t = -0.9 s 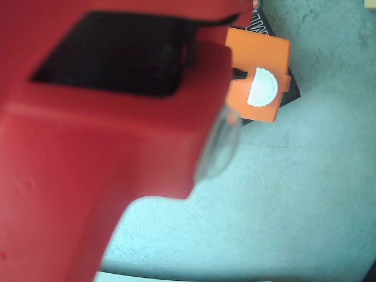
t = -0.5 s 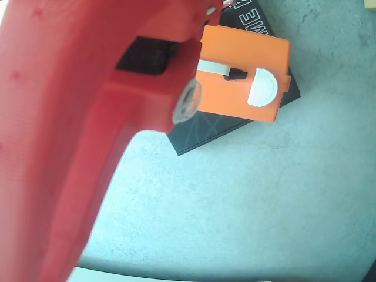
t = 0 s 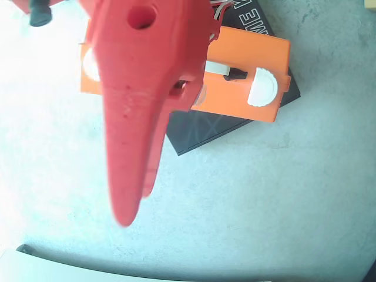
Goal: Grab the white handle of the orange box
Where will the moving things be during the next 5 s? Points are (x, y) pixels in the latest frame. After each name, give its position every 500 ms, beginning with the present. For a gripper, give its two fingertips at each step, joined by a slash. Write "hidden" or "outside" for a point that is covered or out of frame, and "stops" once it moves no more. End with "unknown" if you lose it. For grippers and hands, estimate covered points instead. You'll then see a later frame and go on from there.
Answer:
red gripper: (125, 225)/(146, 196) (159, 117)/(156, 94) (162, 91)/(154, 65) (165, 65)/(152, 36) (169, 67)/(160, 38) (168, 88)/(164, 59) (167, 86)/(163, 59) (165, 72)/(163, 54) (163, 87)/(162, 67) (157, 101)/(157, 80) (147, 113)/(149, 93)

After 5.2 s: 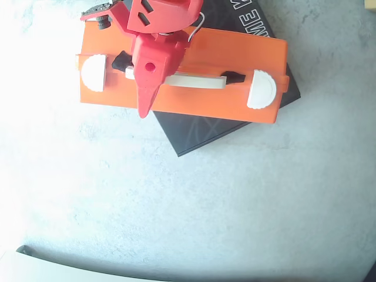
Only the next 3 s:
orange box with white handle: (182, 72) (169, 135) (172, 161) (192, 153) (200, 153) (206, 152) (206, 150)
red gripper: (143, 118)/(146, 99) (132, 192)/(139, 182) (132, 255)/(147, 248) (133, 281)/(158, 281) (138, 281)/(162, 281) (145, 281)/(167, 281) (145, 281)/(167, 281)

